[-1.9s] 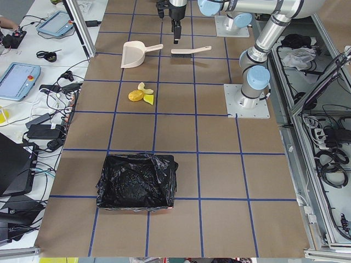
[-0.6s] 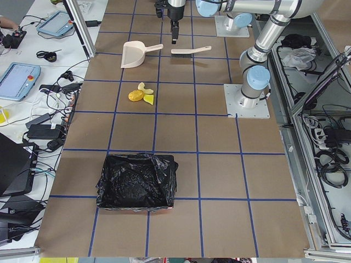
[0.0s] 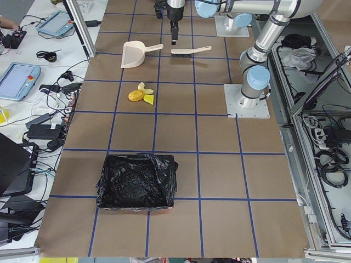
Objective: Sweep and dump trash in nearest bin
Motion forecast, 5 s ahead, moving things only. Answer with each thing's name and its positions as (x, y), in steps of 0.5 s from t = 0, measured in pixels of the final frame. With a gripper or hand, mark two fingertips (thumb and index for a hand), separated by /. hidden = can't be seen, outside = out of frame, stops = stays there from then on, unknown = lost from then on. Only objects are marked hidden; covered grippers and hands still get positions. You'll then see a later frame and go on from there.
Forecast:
beige hand brush with black bristles: (188, 52) (188, 52) (188, 52) (188, 52) (188, 52) (188, 52) (188, 52) (188, 53) (188, 51) (188, 47) (187, 45)
robot's left gripper: (173, 44)/(172, 34) (169, 46)/(168, 35) (157, 48)/(157, 37) (145, 53)/(145, 42) (140, 54)/(140, 43) (145, 49)/(145, 39) (145, 49)/(145, 38) (148, 51)/(148, 41) (151, 52)/(151, 43) (155, 51)/(155, 44) (157, 49)/(157, 46)
robot's right gripper: outside outside (189, 16)/(186, 8) (200, 40)/(197, 32) (205, 49)/(201, 40) (206, 52)/(204, 45) (206, 52)/(205, 47) (206, 51)/(205, 48) (206, 49)/(205, 46) stops

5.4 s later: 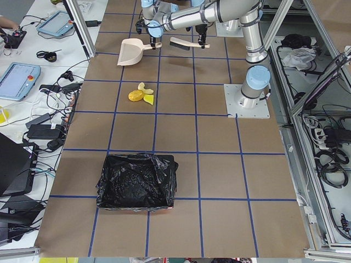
beige dustpan: (134, 51) (129, 53) (124, 65) (125, 72) (128, 79) (134, 89) (139, 99) (146, 109) (150, 119) (147, 123) (144, 120)
beige hand brush with black bristles: (186, 44) (183, 43) (175, 47) (170, 49) (168, 51) (165, 53) (163, 56) (162, 57) (160, 59) (159, 65) (159, 74)
robot's left gripper: (156, 48)/(156, 45) (148, 55)/(148, 52) (145, 65)/(147, 62) (145, 76)/(148, 72) (146, 85)/(150, 82) (148, 97)/(153, 94) (145, 113)/(151, 111) (144, 125)/(151, 124) (145, 137)/(151, 137) (144, 142)/(150, 142) (142, 137)/(148, 137)
robot's right gripper: (204, 48)/(205, 45) (196, 48)/(197, 45) (185, 52)/(187, 49) (180, 57)/(182, 54) (179, 58)/(181, 56) (178, 59)/(181, 57) (177, 62)/(179, 60) (174, 66)/(176, 63) (173, 67)/(176, 65) (172, 74)/(175, 72) (173, 81)/(175, 79)

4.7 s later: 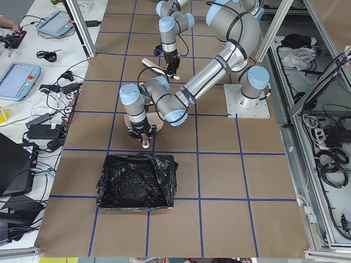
beige hand brush with black bristles: (159, 70) (159, 77) (159, 83) (160, 89) (160, 94) (161, 94) (163, 92) (159, 89) (146, 86) (140, 86) (145, 91)
pale curved croissant-shaped piece: hidden hidden hidden hidden (149, 108) (149, 110) (150, 112) (149, 114) (148, 114) (146, 115) (144, 115)
yellow sponge wedge: (149, 99) (149, 99) (151, 102) (154, 106) (156, 109) (157, 112) (158, 114) (159, 116) (157, 116) (155, 116) (154, 116)
robot's left gripper: (143, 142)/(149, 141) (141, 136)/(147, 135) (141, 135)/(147, 135) (141, 135)/(147, 135) (141, 135)/(147, 135) (141, 135)/(147, 135) (141, 135)/(147, 135) (141, 135)/(147, 135) (141, 135)/(146, 135) (138, 138)/(143, 137) (134, 139)/(140, 139)
robot's right gripper: (172, 77)/(174, 75) (173, 84)/(175, 82) (172, 90)/(174, 88) (172, 93)/(174, 91) (176, 94)/(176, 92) (179, 98)/(178, 96) (183, 92)/(182, 90) (178, 89)/(179, 86) (161, 89)/(163, 87) (153, 91)/(155, 89) (161, 92)/(162, 90)

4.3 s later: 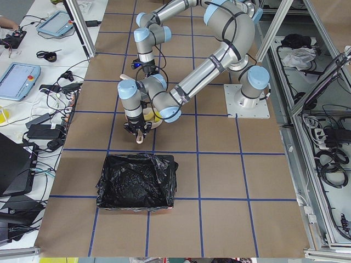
beige dustpan: (144, 118) (142, 119) (140, 119) (139, 119) (139, 119) (138, 119) (137, 118) (135, 122) (132, 128) (128, 136) (123, 147)
beige hand brush with black bristles: (138, 84) (143, 89) (147, 93) (152, 95) (155, 87) (166, 71) (176, 56) (182, 51) (185, 52) stops
pale curved croissant-shaped piece: (147, 115) (145, 115) (143, 116) (142, 116) (142, 116) (142, 115) (141, 115) (139, 117) (135, 122) (133, 125) hidden
yellow sponge wedge: (156, 116) (154, 116) (152, 117) (151, 117) (151, 117) (150, 116) (150, 115) (148, 117) (144, 121) (143, 124) hidden
robot's left gripper: (139, 136)/(145, 136) (135, 139)/(141, 139) (134, 139)/(140, 139) (134, 139)/(140, 139) (134, 138)/(140, 138) (133, 136)/(139, 136) (133, 137)/(139, 137) (132, 139)/(138, 139) (126, 147)/(133, 147) (122, 158)/(129, 158) (123, 179)/(131, 178)
robot's right gripper: (153, 90)/(156, 88) (158, 92)/(159, 90) (164, 92)/(164, 90) (168, 95)/(167, 94) (168, 85)/(168, 83) (176, 68)/(176, 65) (194, 52)/(194, 49) (206, 46)/(206, 43) (207, 49)/(207, 47) (204, 50)/(203, 47) (203, 50)/(203, 48)

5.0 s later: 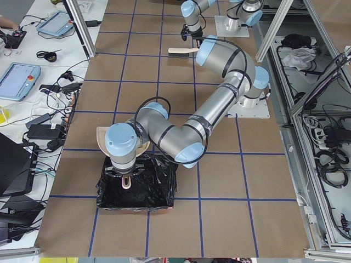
beige dustpan: (123, 147) (124, 159) (124, 171) (125, 183) (118, 190) (111, 196) (106, 198) (103, 193) (101, 189) (100, 164) (98, 139)
yellow sponge wedge: hidden hidden hidden (146, 176) hidden hidden hidden hidden (127, 177) stops
human hand: (16, 30)/(20, 28) (16, 30)/(20, 28) (16, 30)/(20, 28) (16, 30)/(20, 28) (16, 30)/(20, 28) (16, 30)/(20, 28) (13, 31)/(17, 30) (8, 33)/(9, 35) (3, 36)/(1, 39) stops
robot's left gripper: (123, 178)/(131, 178) (129, 190)/(137, 188) (131, 203)/(140, 202) (123, 213)/(133, 213) (115, 220)/(125, 219) (112, 225)/(122, 224) (118, 220)/(128, 218) (122, 215)/(132, 213) (109, 194)/(119, 194) (108, 172)/(118, 171) (115, 149)/(122, 146)
robot's right gripper: (203, 50)/(203, 48) (203, 50)/(203, 48) (202, 52)/(202, 48) (200, 53)/(200, 46) (191, 40)/(191, 32) (191, 21)/(191, 13) (178, 0)/outside outside stops

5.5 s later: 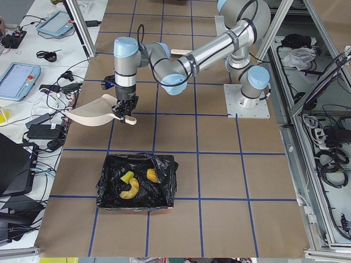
beige dustpan: (97, 112) (102, 97) (107, 82) (113, 72) (119, 63) (126, 54) (127, 53) (129, 52) (131, 52) stops
robot's left gripper: (123, 125)/(128, 122) (129, 114)/(132, 110) (132, 90)/(135, 86) (138, 71)/(140, 67) (142, 61)/(143, 57) (147, 56)/(149, 52) (149, 54)/(151, 51) (149, 53)/(150, 49) (151, 53)/(152, 49) (153, 52)/(154, 49) (154, 52)/(155, 49)

